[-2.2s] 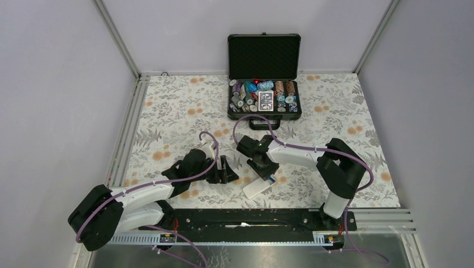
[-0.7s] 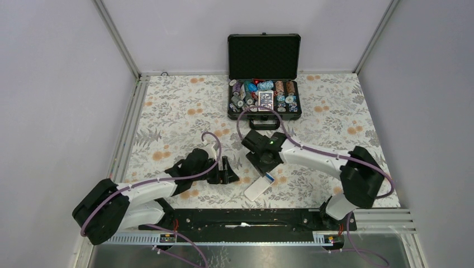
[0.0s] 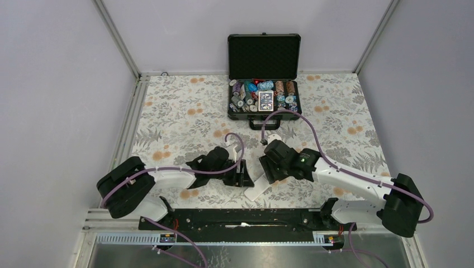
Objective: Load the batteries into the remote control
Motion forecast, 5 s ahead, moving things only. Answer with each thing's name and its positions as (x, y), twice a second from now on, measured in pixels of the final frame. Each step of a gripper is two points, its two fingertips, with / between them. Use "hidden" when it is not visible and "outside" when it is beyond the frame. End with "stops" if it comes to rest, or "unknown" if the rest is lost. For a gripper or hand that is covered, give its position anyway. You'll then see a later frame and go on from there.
robot's left gripper: (244, 183)/(254, 185) (251, 190)/(260, 192) (255, 192)/(263, 194) (253, 174)/(263, 176) (254, 173)/(262, 174) (256, 173)/(261, 173) stops
robot's right gripper: (268, 177)/(280, 171) (270, 175)/(282, 170) (270, 171)/(281, 167) (269, 166)/(277, 163) (271, 171)/(277, 170) (270, 172)/(274, 171) (270, 172)/(273, 172) stops

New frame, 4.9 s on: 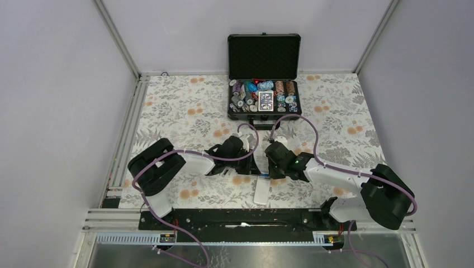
white remote control: (262, 189) (262, 189) (261, 189) (261, 189) (259, 189) (252, 182) (258, 183) stops
robot's left gripper: (259, 173)/(260, 173) (260, 173)/(260, 173) (258, 174)/(261, 174) (253, 169)/(260, 170) (242, 171)/(250, 172) (236, 172)/(245, 173) (229, 171)/(240, 171) (218, 171)/(231, 169) (221, 171)/(229, 170) (230, 177)/(237, 176) (224, 173)/(232, 172)
robot's right gripper: (270, 174)/(270, 174) (263, 172)/(263, 172) (269, 170)/(269, 170) (275, 187)/(275, 187) (265, 202)/(265, 202) (245, 185)/(245, 185) (241, 174)/(249, 171) (235, 167)/(245, 159) (237, 169)/(247, 162) (241, 172)/(251, 165) (238, 177)/(246, 172)

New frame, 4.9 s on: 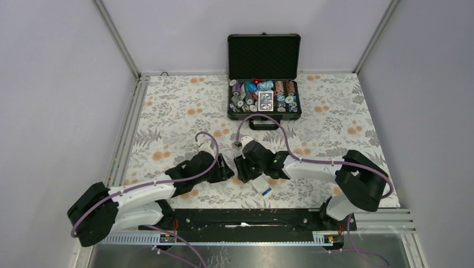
robot's left gripper: (225, 174)/(233, 173) (211, 171)/(221, 169) (208, 173)/(217, 172) (207, 173)/(217, 171) (207, 175)/(216, 173) (209, 175)/(218, 173) (218, 178)/(226, 177) (242, 177)/(247, 177) (252, 171)/(257, 171) (245, 168)/(251, 169) (227, 170)/(235, 170)
robot's right gripper: (239, 177)/(248, 172) (230, 178)/(238, 173) (227, 177)/(233, 173) (228, 175)/(233, 172) (229, 176)/(234, 173) (235, 176)/(235, 176) (248, 177)/(248, 177) (269, 172)/(269, 172) (271, 175)/(271, 175) (267, 185)/(267, 185) (261, 180)/(261, 180)

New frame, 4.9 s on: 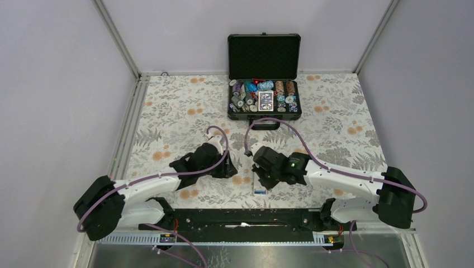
robot's left gripper: (230, 170)/(236, 171) (222, 169)/(230, 169) (219, 170)/(226, 171) (216, 170)/(223, 171) (215, 169)/(223, 170) (215, 169)/(225, 170) (219, 171)/(228, 172) (231, 181)/(239, 182) (245, 186)/(251, 186) (248, 186)/(253, 187) (249, 187)/(254, 187)
robot's right gripper: (263, 183)/(263, 183) (267, 182)/(267, 182) (268, 184)/(268, 184) (266, 186)/(266, 186) (265, 191)/(265, 191) (263, 191)/(263, 190) (260, 189)/(263, 179) (259, 176)/(270, 168) (269, 184)/(274, 182) (265, 186)/(269, 185) (266, 187)/(268, 187)

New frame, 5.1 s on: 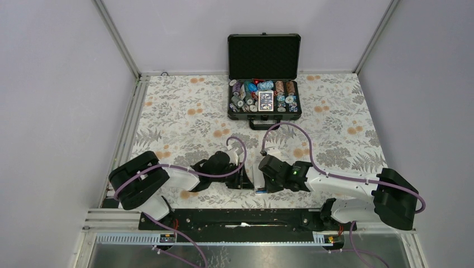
robot's left gripper: (250, 187)/(254, 187) (252, 187)/(255, 187) (253, 187)/(256, 188) (253, 187)/(256, 188) (253, 188)/(255, 188) (249, 188)/(252, 188) (239, 177)/(244, 178) (225, 172)/(235, 173) stops
robot's right gripper: (266, 188)/(268, 187) (265, 188)/(266, 188) (263, 188)/(264, 188) (264, 188)/(265, 188) (264, 188)/(264, 188) (263, 187)/(264, 187) (268, 168)/(279, 165) (266, 162)/(283, 156) (260, 154)/(276, 145) (258, 156)/(273, 148) (261, 158)/(274, 151)

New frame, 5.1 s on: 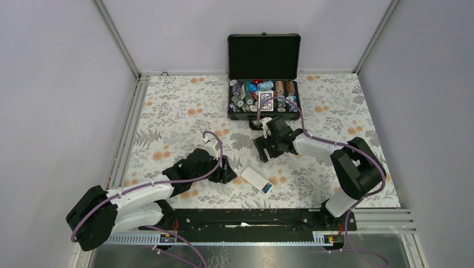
robot's right gripper: (261, 159)/(274, 151) (262, 160)/(274, 151) (260, 160)/(273, 150) (259, 160)/(270, 152) (258, 163)/(269, 154) (260, 162)/(269, 154) (261, 160)/(269, 155) (269, 167)/(277, 160) (272, 182)/(279, 173) (270, 190)/(277, 181) (267, 192)/(274, 183)

